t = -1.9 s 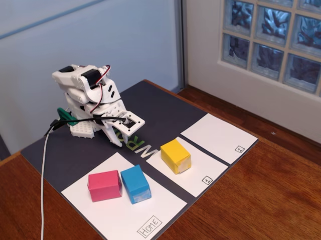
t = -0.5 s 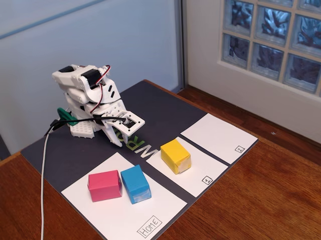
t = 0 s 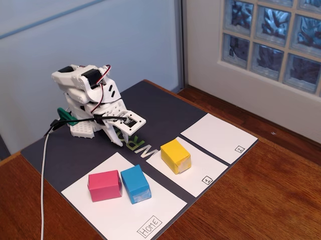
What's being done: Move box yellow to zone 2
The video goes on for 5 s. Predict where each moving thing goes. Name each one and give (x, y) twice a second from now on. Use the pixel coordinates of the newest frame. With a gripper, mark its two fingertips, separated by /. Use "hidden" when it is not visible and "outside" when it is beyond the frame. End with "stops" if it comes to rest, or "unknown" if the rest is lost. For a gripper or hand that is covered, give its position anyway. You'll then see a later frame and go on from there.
gripper: (121, 143)/(118, 145) (121, 143)/(118, 145) (123, 140)/(122, 141) (134, 127)/(134, 127) (172, 120)/(172, 120) (177, 124)/(163, 132) (182, 130)/(164, 141) (181, 146)/(165, 155) (182, 152)/(167, 161) (181, 155)/(166, 163) (181, 157)/(168, 164)

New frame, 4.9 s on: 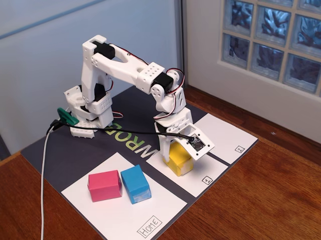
yellow box: (179, 158) (178, 156) (179, 147) (190, 115) (195, 103) (202, 111) (215, 120) (218, 128) (216, 131) stops
gripper: (181, 157)/(167, 164) (180, 157)/(169, 164) (184, 141)/(173, 150) (194, 107)/(188, 116) (196, 95)/(189, 104) (209, 105)/(198, 113) (220, 113)/(209, 121) (223, 121)/(212, 129) (223, 121)/(209, 131) (223, 121)/(204, 134) (226, 106)/(212, 118)

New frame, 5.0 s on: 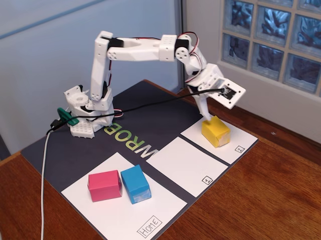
gripper: (226, 106)/(212, 118) (201, 119)/(198, 122) (173, 123)/(173, 123) (145, 129)/(145, 129) (132, 146)/(132, 146) (130, 144)/(130, 144) (122, 142)/(122, 142) stops

